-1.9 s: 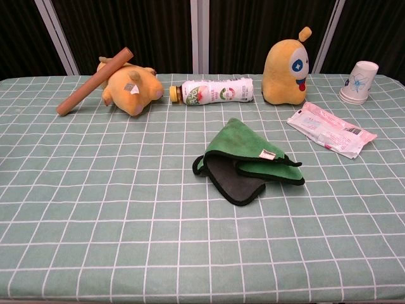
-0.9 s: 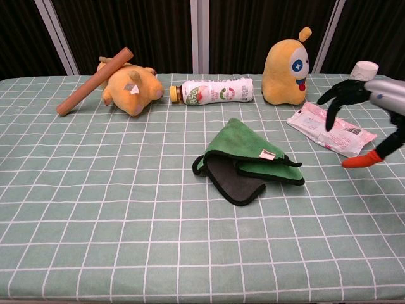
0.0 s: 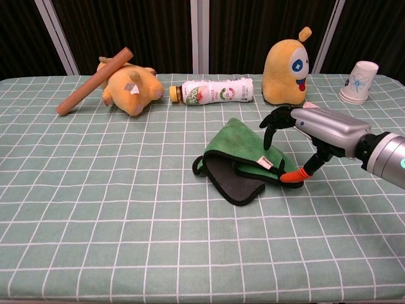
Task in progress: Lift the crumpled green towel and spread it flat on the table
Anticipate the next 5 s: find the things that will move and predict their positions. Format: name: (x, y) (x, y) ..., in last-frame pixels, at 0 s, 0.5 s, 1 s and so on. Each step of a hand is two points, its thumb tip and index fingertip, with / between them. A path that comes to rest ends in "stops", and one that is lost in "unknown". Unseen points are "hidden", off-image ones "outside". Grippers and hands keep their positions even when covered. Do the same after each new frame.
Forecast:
green towel with black trim: (244, 162) (244, 162) (242, 160) (242, 157) (241, 150) (234, 127) (208, 98) (212, 79) (198, 82) (180, 99) (174, 99)
left robot hand: outside outside outside outside outside (34, 123)/(47, 89) (113, 113)/(117, 98) (121, 108)/(124, 99) (134, 110)/(136, 104) (144, 128)/(142, 116) (146, 142)/(140, 125)
right robot hand: (281, 179)/(266, 149) (262, 180)/(247, 149) (258, 167)/(247, 140) (251, 144)/(245, 131) (241, 114)/(237, 109) (220, 60)/(217, 53) (198, 23)/(195, 16) outside (167, 6)/(165, 1) (159, 11)/(157, 5) (151, 10)/(150, 4)

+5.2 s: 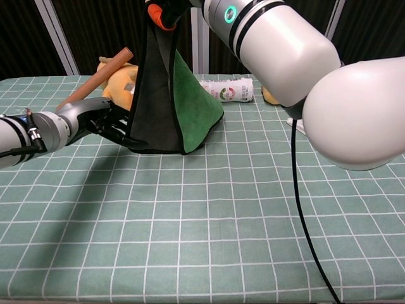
green towel with black trim: (171, 97) (168, 94) (158, 74) (167, 66) (157, 88) (148, 126) (144, 157) (140, 184) stops
left robot hand: (147, 145)/(139, 129) (124, 113)/(123, 102) (94, 65)/(87, 54) (78, 39)/(72, 27) (62, 71)/(54, 59) (44, 114)/(37, 104) (43, 158)/(40, 131) (47, 198)/(50, 148) (30, 156)/(18, 117) (10, 137)/(3, 92) (6, 137)/(0, 94)
right robot hand: (150, 8)/(148, 2) (157, 10)/(155, 4) (184, 0)/(181, 0) outside (212, 27)/(212, 19) (206, 84)/(207, 75) (201, 125)/(198, 95) (195, 160)/(187, 99) (228, 151)/(225, 119) (203, 184)/(206, 158) (189, 198)/(193, 178)

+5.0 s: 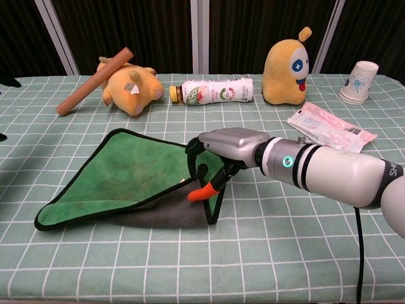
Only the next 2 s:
green towel with black trim: (140, 184) (137, 186) (136, 193) (137, 200) (137, 202)
left robot hand: (6, 137)/(0, 94) (4, 134)/(0, 91) (1, 137)/(0, 96) (7, 151)/(15, 114) (15, 168)/(37, 133)
right robot hand: (189, 198)/(193, 178) (177, 202)/(186, 190) (186, 238)/(194, 218) (216, 211)/(209, 172) (237, 143)/(221, 90)

